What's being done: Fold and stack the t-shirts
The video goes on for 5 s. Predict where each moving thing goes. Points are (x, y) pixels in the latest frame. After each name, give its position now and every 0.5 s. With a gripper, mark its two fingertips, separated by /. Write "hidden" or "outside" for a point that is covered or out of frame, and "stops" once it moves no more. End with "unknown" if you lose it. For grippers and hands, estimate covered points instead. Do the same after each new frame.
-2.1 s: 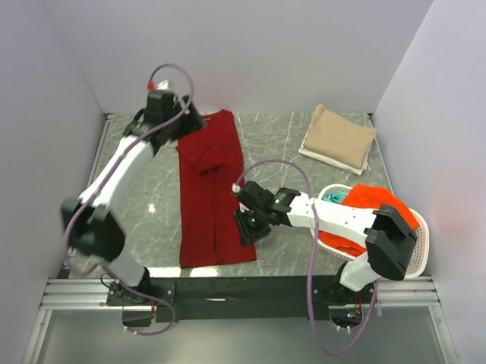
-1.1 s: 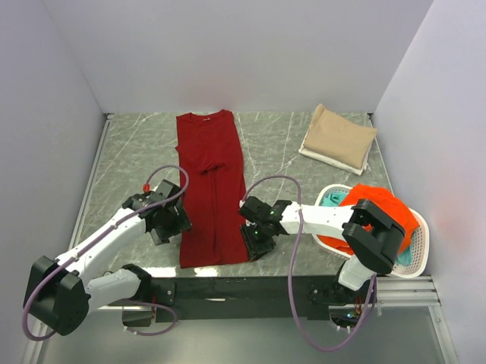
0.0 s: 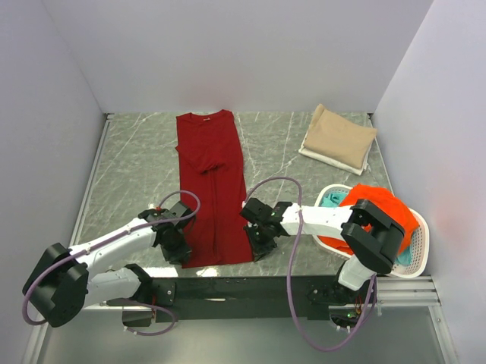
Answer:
dark red t-shirt: (213, 190) (213, 188) (213, 175) (212, 166) (211, 162) stops
robot's left gripper: (183, 263)/(186, 261) (187, 253)/(187, 253) (190, 223)/(190, 223) (185, 189)/(185, 189) (183, 174)/(183, 174) (174, 172)/(190, 161) (173, 201)/(186, 192) (176, 209)/(186, 201) (179, 209)/(185, 203) (181, 208)/(183, 207) (182, 206)/(182, 206)
robot's right gripper: (254, 259)/(254, 259) (256, 256)/(256, 256) (255, 218)/(255, 218) (245, 182)/(245, 182) (244, 166)/(244, 166) (235, 159)/(247, 159) (247, 187)/(257, 188) (245, 198)/(252, 198) (245, 200)/(248, 200) stops

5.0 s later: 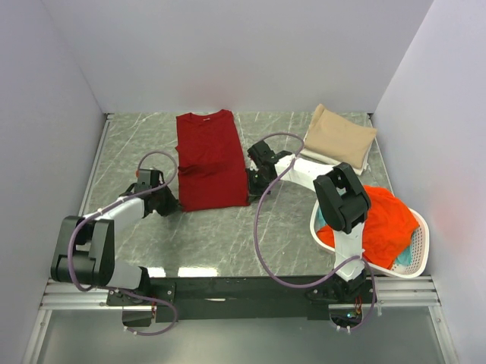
dark red t-shirt: (211, 161) (211, 161) (211, 177) (215, 197) (218, 197) (221, 192) (218, 188) (215, 185) (212, 176) stops
robot's left gripper: (182, 206)/(182, 206) (177, 196)/(177, 196) (172, 212)/(172, 212) (172, 215)/(172, 215) (180, 200)/(180, 200) (181, 185)/(181, 185) (174, 179)/(174, 179) (174, 170)/(174, 170) (172, 156)/(183, 143) (167, 159)/(179, 147) (174, 180)/(179, 175)
robot's right gripper: (247, 202)/(247, 202) (250, 192)/(250, 192) (253, 204)/(253, 204) (258, 210)/(258, 210) (258, 182)/(258, 182) (248, 156)/(248, 156) (241, 153)/(241, 153) (238, 150)/(238, 150) (231, 139)/(245, 141) (237, 146)/(253, 150) (238, 172)/(253, 176)

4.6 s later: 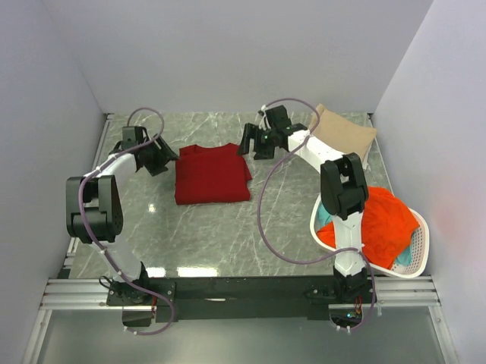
dark red t-shirt: (212, 174) (212, 174) (212, 174) (212, 174) (214, 174) (225, 166) (252, 152) (282, 139) (304, 128) (313, 121) (324, 115)
robot's left gripper: (168, 168)/(179, 158) (175, 182)/(179, 179) (178, 183)/(179, 183) (180, 182)/(181, 182) (186, 183)/(190, 180) (178, 188)/(194, 175) (171, 189)/(189, 176) (171, 199)/(189, 185) stops
robot's right gripper: (237, 154)/(253, 158) (237, 173)/(251, 177) (232, 175)/(246, 179) (226, 179)/(238, 182) (231, 181)/(231, 181) (243, 169)/(243, 169) (271, 151)/(271, 151) (297, 132)/(298, 132) (313, 116)/(314, 116) (323, 111)/(324, 111) (336, 102)/(337, 102)

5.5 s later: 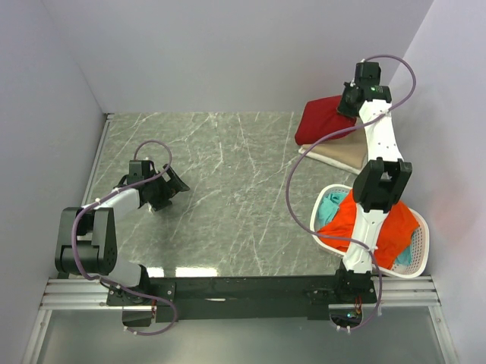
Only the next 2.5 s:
dark red t-shirt: (327, 121) (334, 121) (340, 128) (343, 133) stops
robot's left gripper: (172, 202)/(188, 189) (172, 202)/(189, 189) (172, 204)/(188, 190) (164, 191)/(181, 178) (148, 183)/(167, 168) (141, 189)/(161, 174)
robot's right gripper: (340, 113)/(341, 113) (355, 119)/(356, 119) (359, 127)/(368, 130) (358, 138)/(378, 147) (309, 158)/(330, 164) (281, 183)/(300, 188)

